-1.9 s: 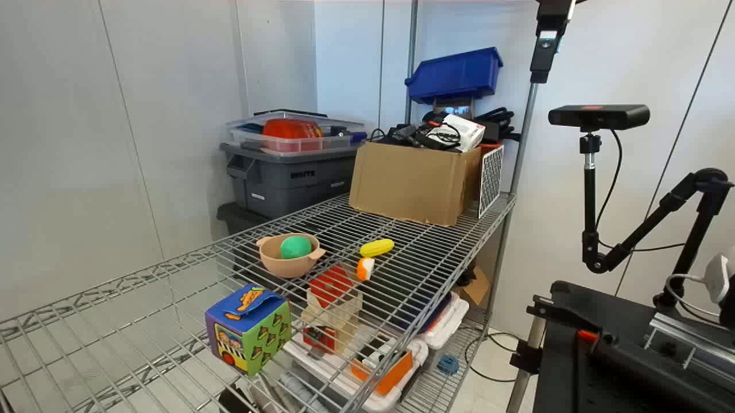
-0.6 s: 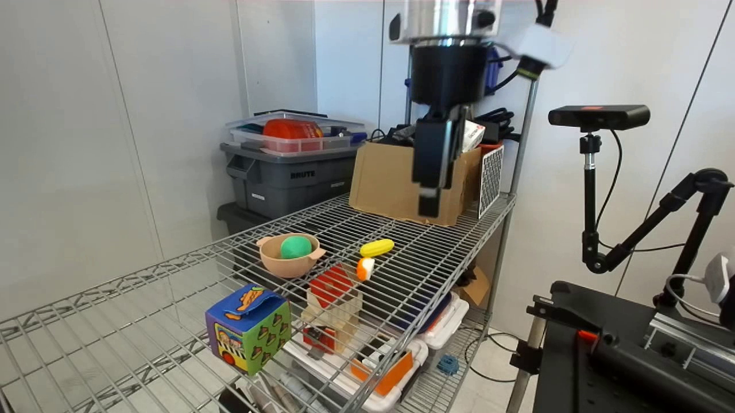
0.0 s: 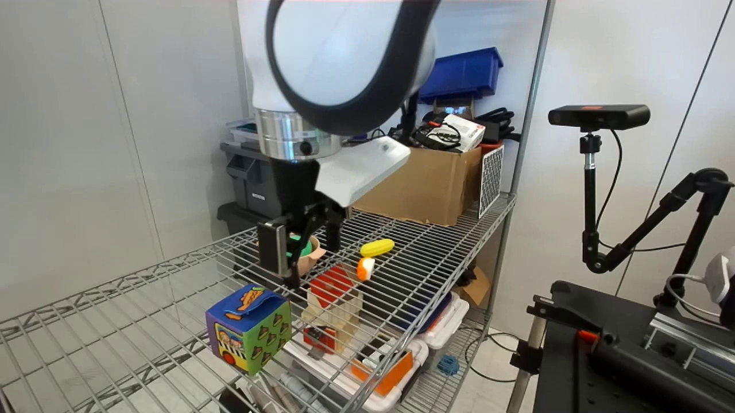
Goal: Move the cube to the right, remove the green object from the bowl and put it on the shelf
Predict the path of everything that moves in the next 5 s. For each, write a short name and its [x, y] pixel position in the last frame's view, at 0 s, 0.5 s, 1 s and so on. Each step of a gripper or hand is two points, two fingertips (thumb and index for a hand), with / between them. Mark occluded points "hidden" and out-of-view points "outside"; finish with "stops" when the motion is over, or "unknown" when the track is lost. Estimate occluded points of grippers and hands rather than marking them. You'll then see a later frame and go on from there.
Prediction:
colorful soft cube: [248, 329] [249, 329] [264, 322] [264, 333] [263, 340] [291, 352] [313, 360] [307, 348] stops
gripper: [331, 248]/[293, 284] [250, 270]/[200, 310] [275, 286]/[231, 322] [271, 302]/[223, 343] [268, 306]/[219, 350] [284, 320]/[254, 351] [293, 324]/[290, 328] [282, 277]/[265, 295] [331, 268]/[294, 318] [421, 294]/[403, 363] [395, 279]/[378, 343]

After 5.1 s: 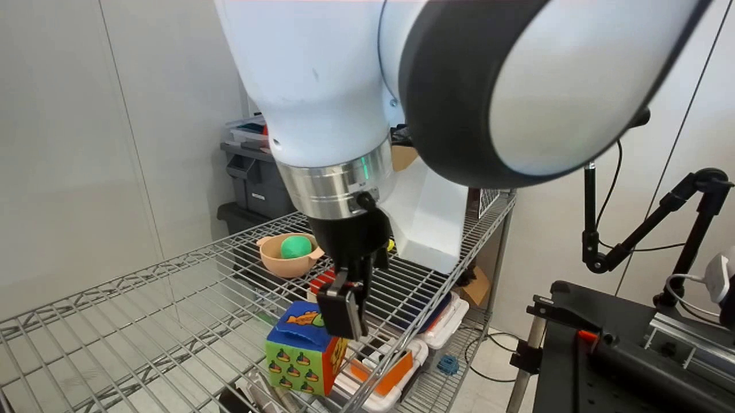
colorful soft cube: [307, 348] [305, 348] [301, 348] [298, 348] [290, 341] [280, 269] [296, 148] [322, 134] [353, 164] [369, 196] [404, 189]
human hand: outside outside outside outside outside outside outside [726, 222]/[714, 233] [717, 234]/[703, 245] [697, 244]/[682, 250] [691, 241]/[676, 250]
gripper: [379, 267]/[359, 327] [320, 256]/[293, 309] [299, 292]/[267, 348] [292, 305]/[277, 331] [288, 305]/[286, 308] [265, 204]/[263, 206] [288, 76]/[285, 77] [320, 71]/[318, 71] [365, 123]/[363, 123] [380, 156]/[378, 156] [408, 152]/[406, 152]

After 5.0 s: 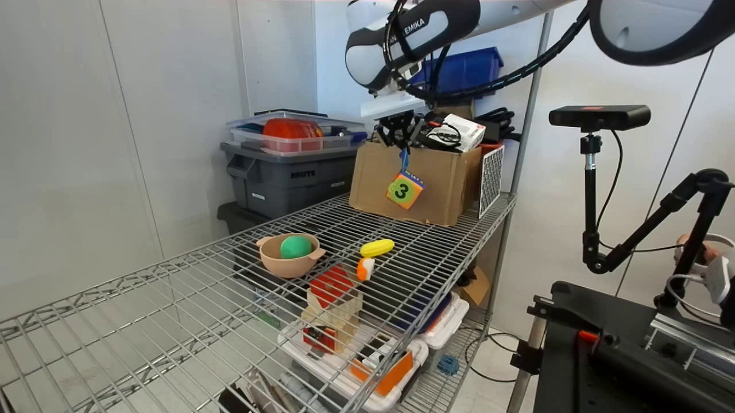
colorful soft cube: [404, 189] [341, 227] [346, 232] stops
human hand: [691, 241]/[676, 250] [678, 240]/[667, 254] [689, 248]/[677, 259] [697, 262]/[685, 272] [704, 281]/[690, 291] [703, 291]/[689, 301] outside outside outside outside outside
gripper: [408, 152]/[406, 152] [370, 155]/[364, 156] [384, 154]/[359, 161] [384, 160]/[349, 172] [353, 209]/[315, 228] [333, 218]/[293, 239] [317, 222]/[276, 240] [321, 230]/[280, 248] [323, 230]/[283, 247] [330, 230]/[289, 246] [335, 238]/[306, 248]

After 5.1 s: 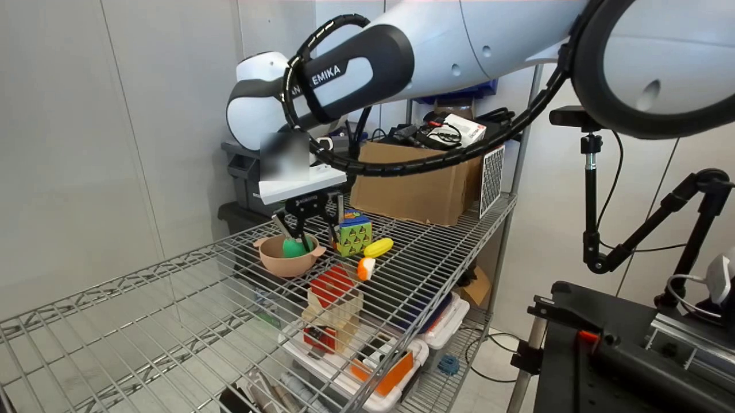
green ball: [297, 249] [313, 249] [312, 252] [309, 254] stops
peach bowl with handles: [289, 255] [306, 253] [305, 257] stops
human hand: outside outside outside [716, 266]/[701, 279] [727, 263]/[712, 275] outside outside [704, 293]/[690, 304] [703, 299]/[690, 308] [703, 303]/[689, 311] outside
gripper: [335, 240]/[309, 249] [336, 249]/[333, 250] [339, 249]/[339, 249] [337, 230]/[337, 230] [346, 205]/[329, 213] [345, 208]/[311, 228] [339, 231]/[304, 255] [321, 234]/[283, 256] [321, 236]/[283, 257] [324, 236]/[287, 255] [329, 236]/[293, 254]

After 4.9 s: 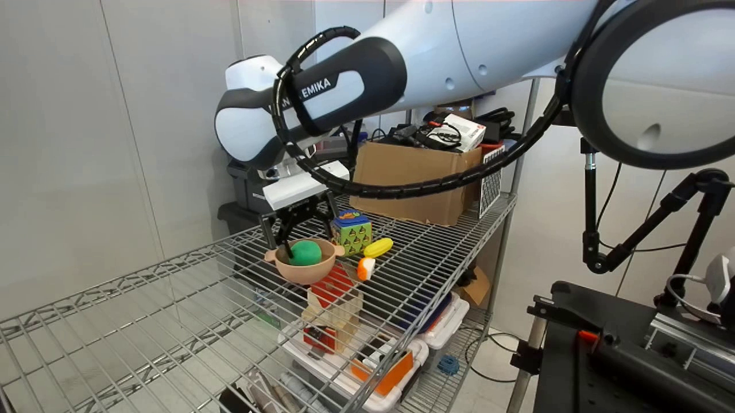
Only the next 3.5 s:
green ball: [305, 255] [314, 253] [294, 248] [271, 243] [250, 270] [251, 293] stops
gripper: [329, 236]/[292, 254] [324, 244]/[306, 253] [317, 246]/[312, 249] [289, 229]/[282, 232] [252, 272]/[245, 276] [255, 293]/[244, 303] [268, 278]/[234, 307] [253, 254]/[208, 290]

